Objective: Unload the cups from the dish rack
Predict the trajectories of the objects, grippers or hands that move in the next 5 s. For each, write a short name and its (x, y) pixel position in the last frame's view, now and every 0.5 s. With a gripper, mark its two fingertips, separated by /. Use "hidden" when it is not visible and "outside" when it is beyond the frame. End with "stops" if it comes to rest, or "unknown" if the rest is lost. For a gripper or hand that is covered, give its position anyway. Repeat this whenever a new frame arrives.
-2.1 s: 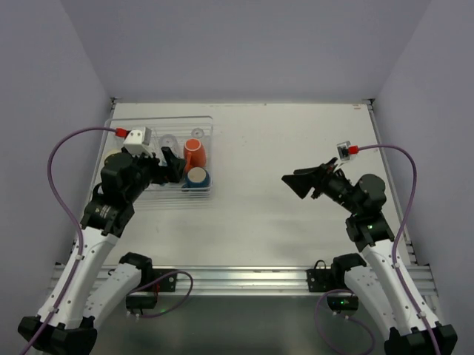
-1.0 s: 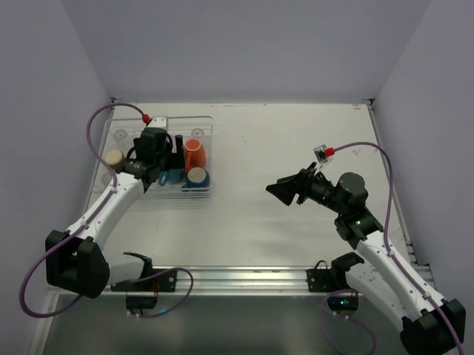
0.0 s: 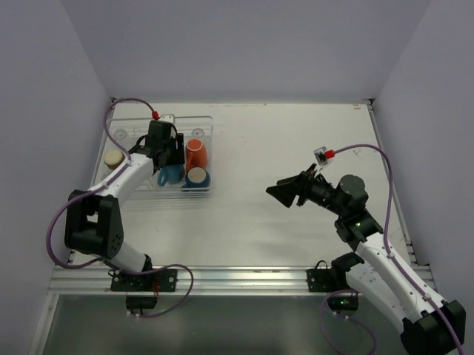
light blue mug: (172, 174) (167, 159) (179, 149) (197, 150) (210, 155) (212, 156) (229, 160) (271, 128) (276, 128) (275, 136) (274, 143)
robot's left gripper: (163, 159)/(181, 158) (155, 148)/(174, 147) (155, 141)/(175, 139) (189, 138)/(201, 139) (197, 144)/(205, 146) (201, 146)/(206, 148) (182, 143)/(199, 148) (172, 162)/(194, 168) (177, 170)/(200, 179) stops
robot's right gripper: (267, 189)/(276, 183) (265, 189)/(274, 184) (247, 180)/(255, 178) (228, 163)/(233, 160) (220, 165)/(223, 159) (219, 162)/(219, 162) (231, 163)/(231, 162) (267, 126)/(268, 126) (266, 126)/(267, 125) (265, 137)/(266, 136) (263, 143)/(264, 142)

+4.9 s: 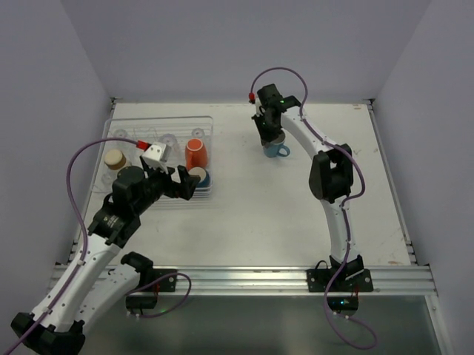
orange mug: (196, 155) (196, 155) (196, 155) (196, 155) (194, 154) (192, 152) (186, 135) (206, 141) (222, 147) (228, 153) (235, 161)
robot's left gripper: (175, 169)/(199, 177) (173, 169)/(197, 175) (178, 158)/(203, 159) (182, 149)/(207, 149) (185, 144)/(207, 145) (186, 145)/(204, 146) (169, 121)/(191, 121) (186, 129)/(203, 130) (207, 133)/(216, 136) (214, 141)/(220, 143) (205, 138)/(217, 143)
robot's right gripper: (264, 143)/(265, 142) (258, 141)/(267, 138) (255, 111)/(275, 105) (265, 157)/(282, 151) (268, 158)/(284, 152) (267, 159)/(283, 153) (259, 160)/(272, 157) (237, 159)/(243, 156) (234, 159)/(237, 155) (232, 162)/(232, 161) (237, 162)/(237, 162)

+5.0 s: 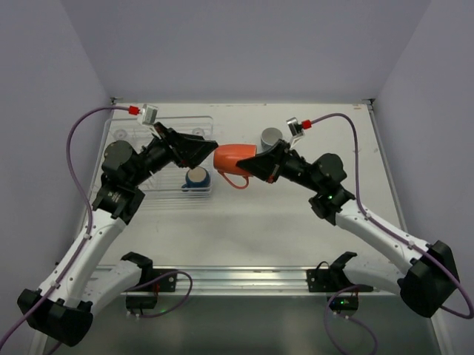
orange mug: (236, 161) (306, 127) (328, 142) (310, 141) (300, 140) stops
large clear glass: hidden (170, 147) (170, 147) (170, 147) (170, 147) (170, 147) hidden hidden hidden hidden (181, 129)
robot's left gripper: (203, 137)/(216, 142) (178, 154)/(200, 164) (171, 167)/(195, 177) (172, 167)/(197, 177) (172, 167)/(197, 176) (174, 165)/(199, 170) (163, 141)/(189, 138) (160, 144)/(184, 140) (156, 141)/(180, 138) (161, 144)/(179, 142) (161, 126)/(181, 122)
robot's right gripper: (238, 163)/(238, 162) (301, 124)/(302, 124) (318, 136)/(319, 137) (297, 139)/(299, 139) (291, 138)/(293, 138) (281, 122)/(298, 123) (283, 133)/(302, 134) (272, 149)/(289, 147) (270, 150)/(287, 147) (266, 152)/(282, 150) (251, 158)/(264, 156)

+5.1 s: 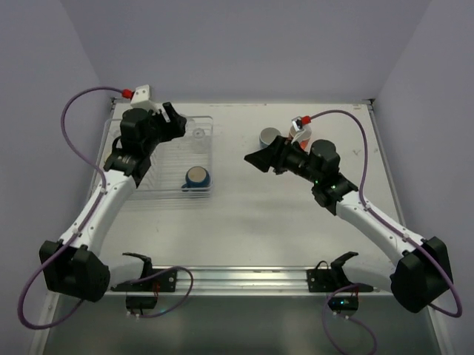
large clear glass: (181, 129) (207, 157) (214, 156) (226, 153) (275, 141) (338, 131) (332, 140) (328, 145) stops
robot's left gripper: (165, 123)/(184, 119) (196, 153)/(206, 151) (207, 153)/(214, 153) (208, 154)/(217, 154) (182, 152)/(202, 157) (176, 173)/(199, 182) (178, 175)/(201, 185) (178, 175)/(201, 184) (178, 176)/(201, 183) (178, 165)/(203, 168) (183, 170)/(207, 174)
robot's right gripper: (246, 157)/(257, 157) (233, 152)/(237, 152) (222, 162)/(223, 162) (224, 161)/(224, 161) (270, 132)/(271, 133) (330, 135)/(331, 135) (319, 143)/(320, 143) (318, 143)/(320, 143) (313, 131)/(332, 135) (303, 145)/(320, 150) (299, 150)/(314, 154)

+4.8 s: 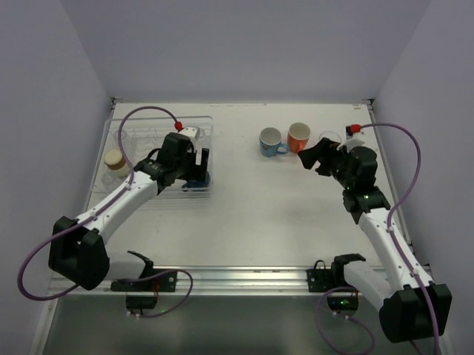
dark blue round mug: (197, 179) (197, 179) (195, 178) (191, 177) (186, 161) (210, 163) (222, 165) (227, 165) (236, 167) (249, 171) (260, 174)
robot's left gripper: (183, 169)/(206, 173) (185, 174)/(208, 178) (186, 176)/(210, 181) (179, 173)/(202, 177) (171, 158)/(197, 160) (201, 162)/(218, 166) (215, 164)/(225, 169) (218, 166)/(227, 172) (217, 165)/(227, 172) (187, 159)/(209, 165) (175, 164)/(200, 171)
robot's right gripper: (300, 152)/(316, 156) (298, 151)/(313, 154) (296, 151)/(311, 154) (292, 154)/(307, 156) (258, 160)/(266, 160) (232, 164)/(234, 166) (230, 157)/(228, 157) (228, 158)/(227, 159) (237, 167)/(237, 167) (257, 166)/(258, 166) (248, 172)/(249, 172)

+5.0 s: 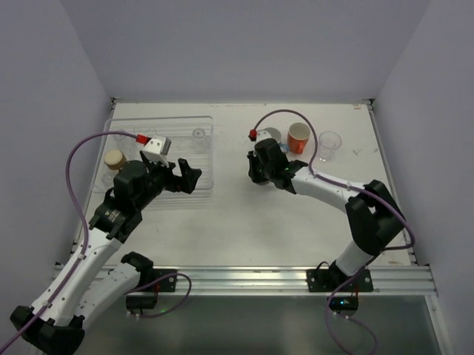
dark blue round mug: (261, 175) (237, 158) stops
small clear glass: (199, 139) (199, 139) (199, 139) (199, 139) (199, 139) hidden hidden hidden hidden (200, 133) (210, 155)
robot's left gripper: (176, 164)/(201, 171) (169, 163)/(195, 170) (170, 165)/(196, 171) (173, 167)/(199, 172) (178, 153)/(204, 155) (182, 137)/(205, 136) (188, 131)/(210, 131) (190, 136)/(207, 136) (188, 138)/(202, 138) (188, 131)/(200, 131) (204, 154)/(210, 155)
robot's right gripper: (250, 173)/(252, 173) (225, 158)/(226, 157) (225, 157)/(226, 157) (219, 156)/(235, 152) (225, 135)/(245, 130) (242, 161)/(259, 154) (243, 162)/(259, 156) (242, 163)/(258, 156) (238, 164)/(253, 158) (229, 162)/(238, 159) (221, 163)/(225, 161)

